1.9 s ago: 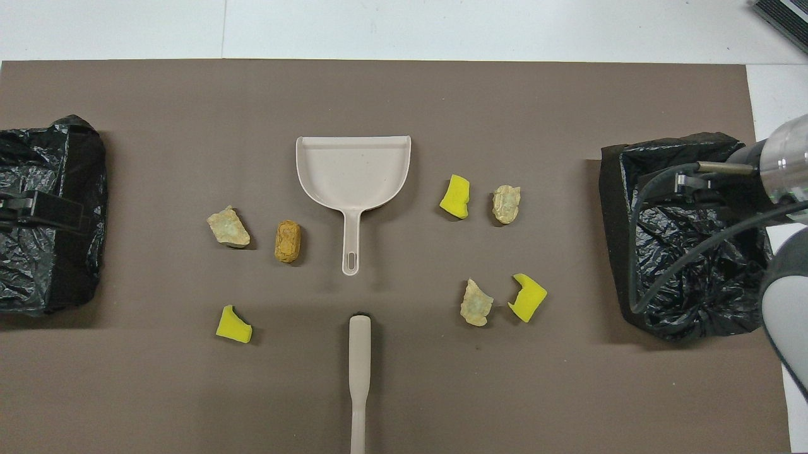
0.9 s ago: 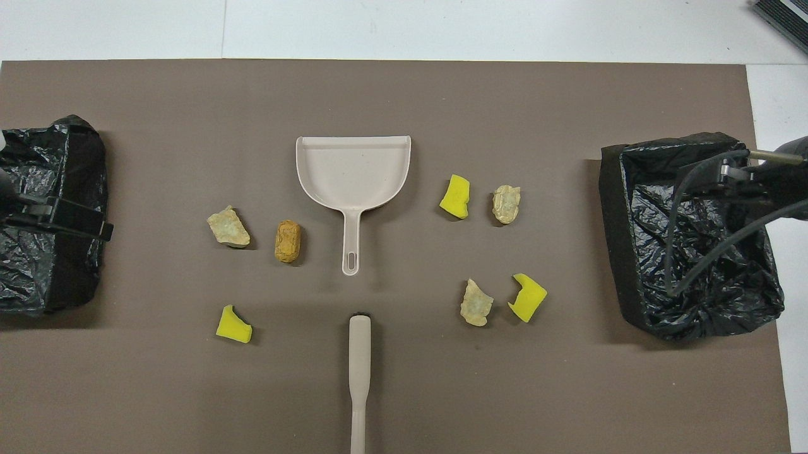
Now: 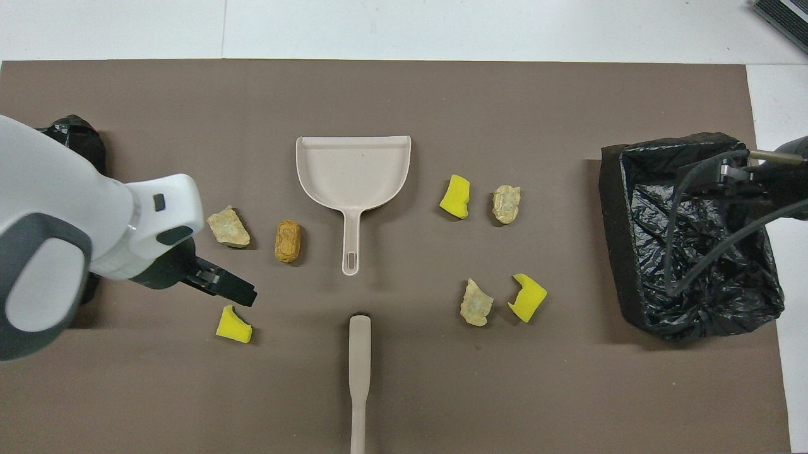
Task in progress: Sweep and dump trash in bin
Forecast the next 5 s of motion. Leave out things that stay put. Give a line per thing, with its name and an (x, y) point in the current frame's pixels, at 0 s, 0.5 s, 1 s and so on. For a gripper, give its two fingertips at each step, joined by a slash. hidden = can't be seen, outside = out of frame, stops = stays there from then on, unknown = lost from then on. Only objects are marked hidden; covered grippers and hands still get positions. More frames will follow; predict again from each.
beige hand brush: (360, 385) (360, 385) (360, 385) (360, 385) (365, 387) (330, 368) (228, 299) (178, 259) (177, 241) stops
robot's left gripper: (288, 330)/(243, 308) (358, 389)/(310, 369) (380, 428)/(333, 413) (378, 435)/(348, 429) (360, 433)/(346, 430) (285, 381)/(269, 380) (185, 319)/(169, 316) (160, 285)/(146, 282) (163, 282)/(150, 278) (166, 282)/(153, 278) (165, 292)/(152, 287)
robot's right gripper: (749, 210)/(677, 195) (749, 210)/(677, 195) (753, 210)/(680, 194) (756, 212)/(683, 196) (716, 206)/(644, 196) (578, 186)/(514, 183) (473, 197)/(418, 199) (397, 217)/(348, 214) (368, 229)/(321, 229) (371, 226)/(335, 226) (374, 213)/(358, 213)

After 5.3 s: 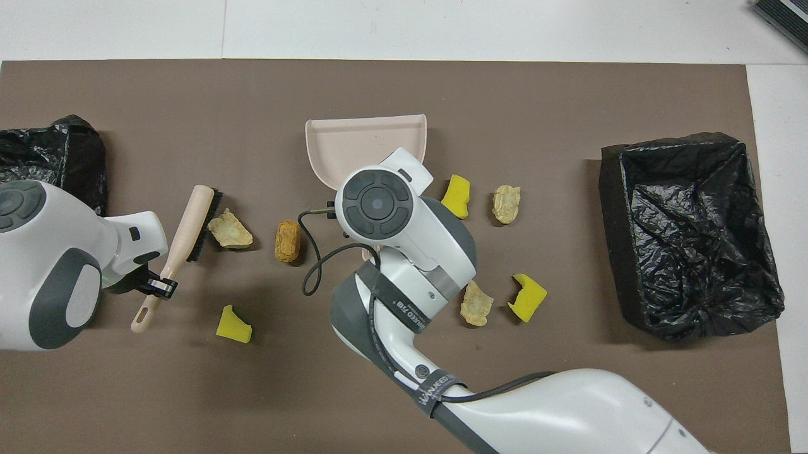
beige dustpan: (367, 163) (389, 176) (396, 203) (393, 231) (391, 233) (390, 233) (389, 235) (386, 238) (380, 241) stops
beige hand brush: (181, 250) (158, 245) (174, 254) (212, 266) (277, 272) (331, 273) (295, 285) (249, 315) (209, 366) (213, 363) (231, 308)
striped croissant piece: (230, 231) (230, 231) (230, 230) (248, 235) (299, 246) (332, 246) (293, 236) (258, 230) (251, 233) stops
brown bread nugget: (288, 241) (288, 241) (288, 241) (291, 242) (321, 246) (348, 247) (333, 239) (319, 232) stops
yellow sponge piece: (234, 325) (234, 325) (234, 325) (234, 325) hidden hidden hidden hidden (234, 325) (237, 316) (252, 282)
robot's left gripper: (151, 282)/(137, 278) (148, 288)/(135, 285) (172, 298)/(158, 296) (209, 304)/(195, 304) (276, 313)/(262, 313) (346, 314)/(333, 314) (328, 306)/(314, 308) (273, 346)/(259, 353) (237, 402)/(223, 411) (249, 392)/(237, 402) (269, 336)/(258, 346)
robot's right gripper: (413, 194)/(396, 199) (450, 198)/(442, 213) (449, 208)/(448, 224) (444, 215)/(445, 231) (441, 216)/(442, 231) (441, 216)/(443, 232) (442, 215)/(443, 231) (441, 223)/(442, 238) (433, 227)/(434, 242) stops

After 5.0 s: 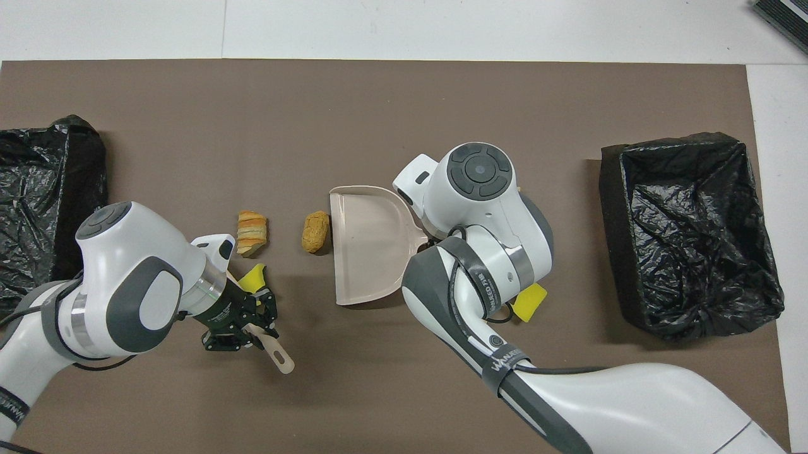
beige dustpan: (377, 243) (377, 243) (377, 243) (377, 243) (377, 243) (377, 243) (384, 235) (455, 211) (578, 195) (697, 211) (755, 233)
beige hand brush: (232, 305) (263, 280) (244, 265) (242, 260) (285, 265) (320, 270) (302, 261) (301, 288) (328, 342) (340, 370) (338, 366)
striped croissant piece: (251, 233) (261, 220) (267, 212) (276, 215) (298, 219) (341, 219) (362, 210) (431, 186) (551, 169) (669, 184) (727, 208)
brown bread nugget: (316, 231) (316, 231) (316, 231) (317, 232) (326, 234) (380, 244) (407, 242) (479, 222) (600, 209) (720, 226) (782, 248)
yellow sponge piece: (252, 280) (285, 256) (289, 253) (291, 256) (307, 256) (348, 266) (368, 263) (439, 243) (560, 231) (678, 249) (738, 271)
robot's left gripper: (271, 334)/(260, 344) (307, 306)/(296, 314) (273, 299)/(260, 305) (241, 296)/(229, 300) (297, 305)/(284, 308) (346, 316)/(333, 318) (326, 298)/(313, 303) (296, 310)/(282, 315) (347, 388)/(333, 391) (351, 408)/(337, 411) (348, 387)/(316, 393)
robot's right gripper: (430, 228)/(431, 243) (430, 228)/(431, 243) (430, 228)/(431, 244) (430, 228)/(431, 244) (430, 228)/(431, 244) (430, 228)/(431, 244) (433, 226)/(433, 241) (498, 197)/(500, 213) (643, 179)/(644, 196) (780, 209)/(782, 227) outside

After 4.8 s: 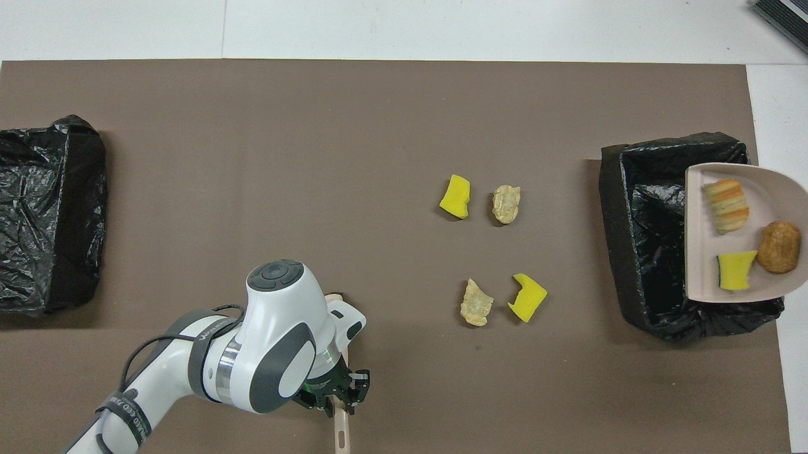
beige dustpan: (754, 232) (751, 232) (743, 220) (764, 206) (705, 189) (619, 148) (532, 124) (431, 141) (355, 158) (343, 172) (332, 184)
striped croissant piece: (726, 206) (719, 208) (686, 202) (646, 203) (644, 203) (644, 203) hidden hidden (644, 203) stops
brown bread nugget: (779, 247) (765, 246) (700, 239) (656, 241) (656, 244) hidden hidden hidden (659, 245) stops
yellow sponge piece: (736, 270) (724, 268) (679, 261) (672, 266) (672, 267) hidden hidden hidden (672, 267) stops
robot's left gripper: (350, 407)/(332, 409) (317, 333)/(269, 345) (233, 250)/(183, 258) (183, 205)/(129, 209) (159, 195)/(98, 198) (162, 197)/(98, 199) (156, 196)/(92, 199) (146, 195)/(82, 200) (119, 191)/(53, 200) (131, 192)/(64, 198) (141, 193)/(75, 198)
robot's right gripper: outside outside outside outside (792, 188)/(783, 209) (675, 184)/(658, 197) (552, 153)/(533, 158) (423, 166)/(407, 166) (358, 204)/(342, 204) (345, 221)/(329, 221) (342, 226)/(311, 224)

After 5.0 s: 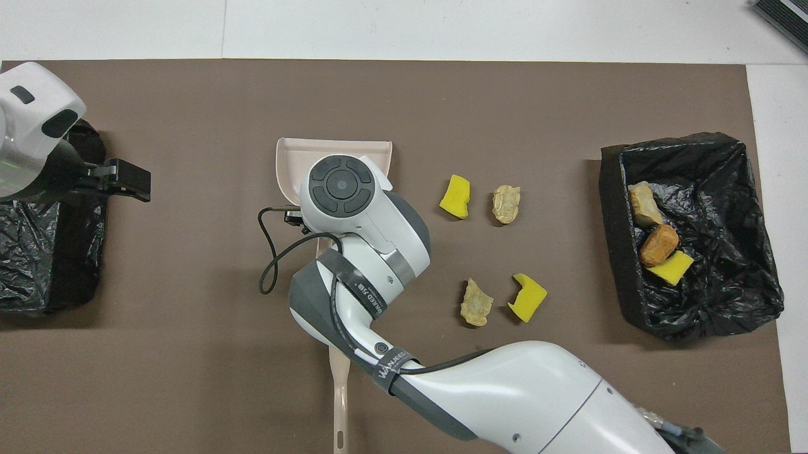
beige dustpan: (332, 184) (332, 184) (332, 184) (332, 184) (332, 184) (332, 184) (334, 182) (339, 170) (301, 145) (260, 154) (248, 182)
robot's left gripper: (142, 193)/(76, 198) (162, 194)/(98, 190) (209, 183)/(149, 175) (281, 196)/(231, 185) (333, 230)/(286, 221) (340, 247)/(301, 239) (333, 252)/(311, 248) (324, 236)/(308, 232) (256, 203)/(242, 194) (187, 195)/(178, 181) (154, 198)/(153, 182)
robot's right gripper: (342, 226)/(311, 223) (406, 166)/(354, 151) (590, 141)/(526, 126) (706, 196)/(628, 185) (699, 238)/(624, 232) (706, 233)/(632, 229) (702, 228)/(628, 226) (676, 239)/(602, 241) (600, 319)/(529, 328) (452, 395)/(389, 399) (374, 392)/(322, 392)

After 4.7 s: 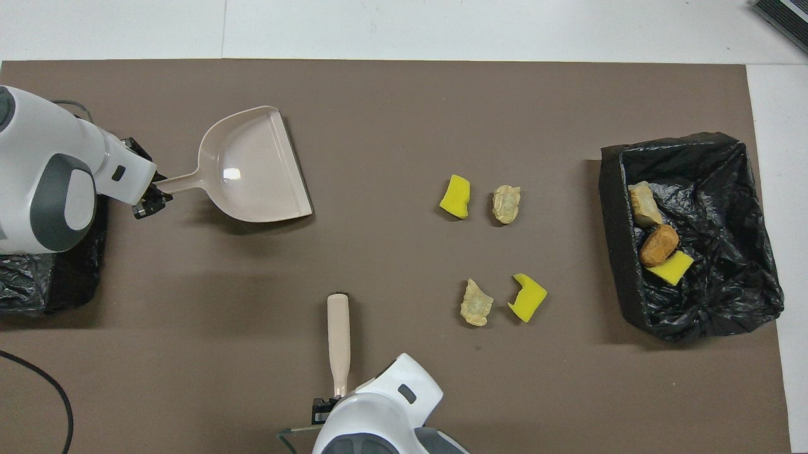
beige dustpan: (249, 169) (247, 194) (246, 214) (252, 220) (259, 222) (299, 220) (322, 237) (343, 253) (358, 266) (362, 266) (358, 258)
beige hand brush: (338, 366) (338, 366) (340, 366) (352, 361) (396, 329) (507, 327) (541, 333) (545, 339) (474, 340) (404, 338) (402, 307)
pale bread chunk: (476, 304) (476, 304) (476, 304) (476, 304) (476, 304) (476, 304) (476, 304) (468, 302) (428, 297) (363, 292) (351, 283)
yellow sponge piece: (528, 298) (528, 298) (528, 298) (528, 298) (528, 298) (528, 298) (528, 298) (511, 299) (450, 301) (382, 295) (364, 289)
robot's left gripper: (165, 196)/(160, 181) (152, 203)/(154, 186) (159, 213)/(162, 197) (167, 215)/(170, 199) (169, 221)/(172, 205) (216, 226)/(217, 210) (245, 243)/(245, 227) (261, 265)/(260, 249) (279, 287)/(278, 270) (283, 289)/(280, 272) (279, 282)/(277, 266)
robot's right gripper: (402, 402)/(343, 402) (366, 397)/(318, 397) (366, 405)/(330, 406) (352, 407)/(338, 408) (400, 371)/(385, 369) (514, 372)/(498, 371) (573, 373)/(558, 371) (554, 383)/(540, 381) (477, 373)/(463, 371) (408, 382)/(394, 381) (394, 363)/(380, 362)

